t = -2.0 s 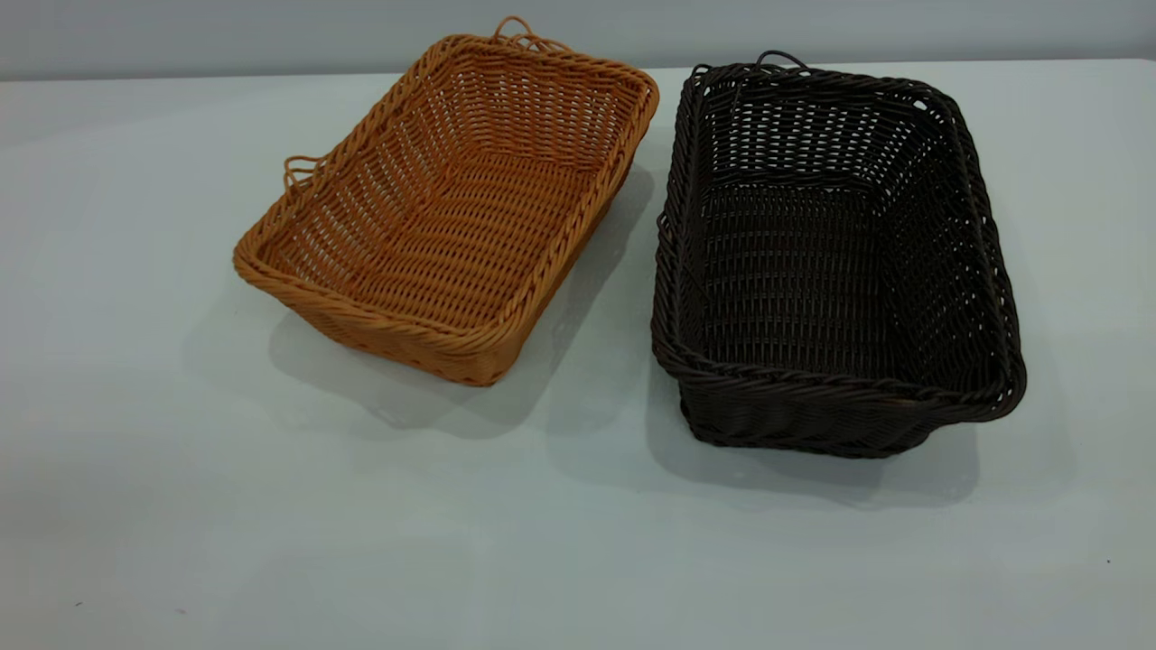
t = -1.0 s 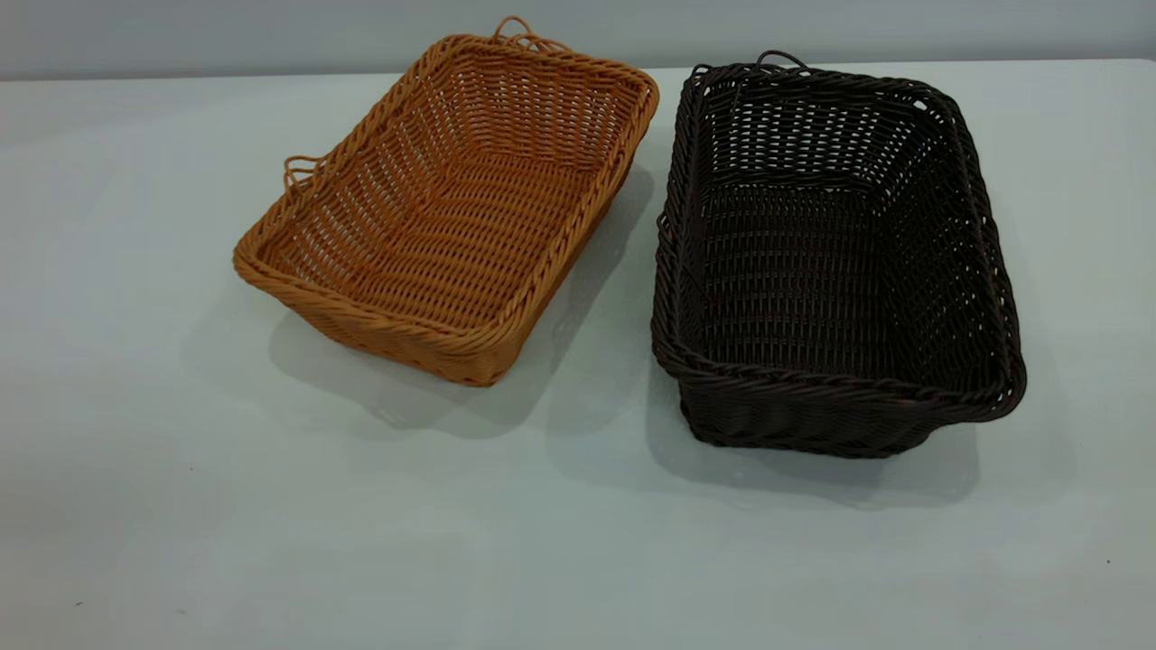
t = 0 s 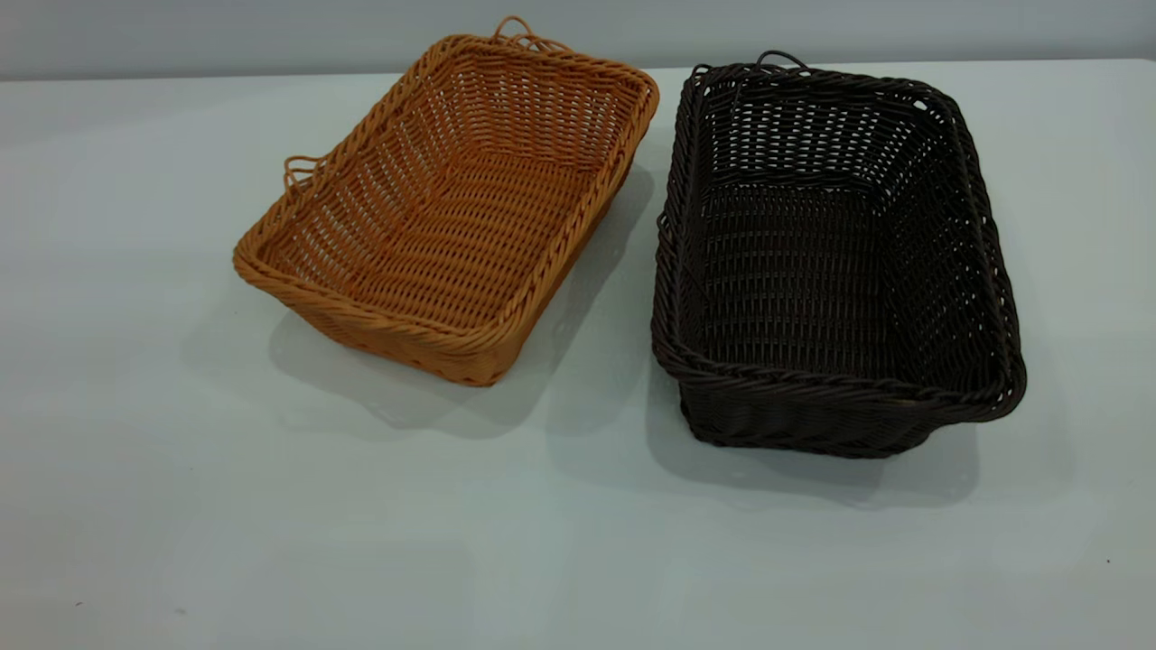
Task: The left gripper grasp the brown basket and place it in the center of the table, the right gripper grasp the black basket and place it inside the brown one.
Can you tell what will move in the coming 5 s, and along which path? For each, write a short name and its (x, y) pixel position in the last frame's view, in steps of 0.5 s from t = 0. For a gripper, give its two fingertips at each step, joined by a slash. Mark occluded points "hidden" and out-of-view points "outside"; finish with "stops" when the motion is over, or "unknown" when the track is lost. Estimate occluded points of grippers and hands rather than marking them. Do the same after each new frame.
brown wicker basket: (452, 209) (452, 209) (452, 209) (452, 209) (433, 153) (414, 46) (414, 33) (424, 52) (452, 124) (481, 197) (510, 245)
black wicker basket: (831, 260) (831, 260) (831, 260) (831, 260) (831, 260) (831, 259) (832, 256) (863, 228) (946, 155) (1029, 83) (1036, 54)
robot's left gripper: outside outside (221, 79)/(286, 85) (341, 149)/(395, 159) (378, 163)/(387, 165) outside outside outside outside (428, 53)/(429, 59) (578, 187)/(578, 198)
robot's right gripper: outside outside outside outside (1011, 165)/(1108, 253) (859, 266)/(925, 365) (769, 353)/(825, 448) (809, 392)/(860, 461) (953, 321)/(960, 331) outside outside

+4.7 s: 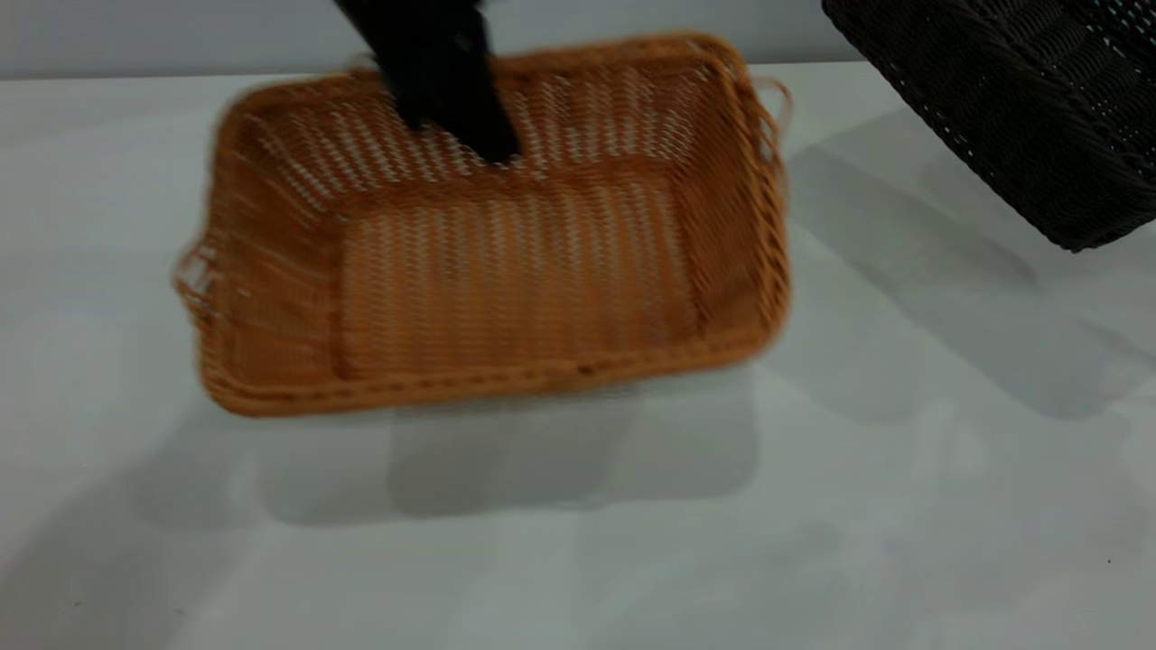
brown wicker basket: (493, 229) (524, 257) (555, 285) (570, 297) (575, 300) stops
black wicker basket: (1066, 51) (1013, 57) (960, 63) (855, 103) (716, 167) (581, 229) (580, 238) stops
robot's left gripper: (508, 141)/(508, 148) (598, 191)/(597, 221) outside/(578, 42) outside outside outside outside outside outside outside outside
robot's right gripper: outside outside outside (978, 125)/(987, 133) (802, 180)/(813, 184) (792, 216)/(805, 219) (759, 197)/(824, 216) outside outside stops

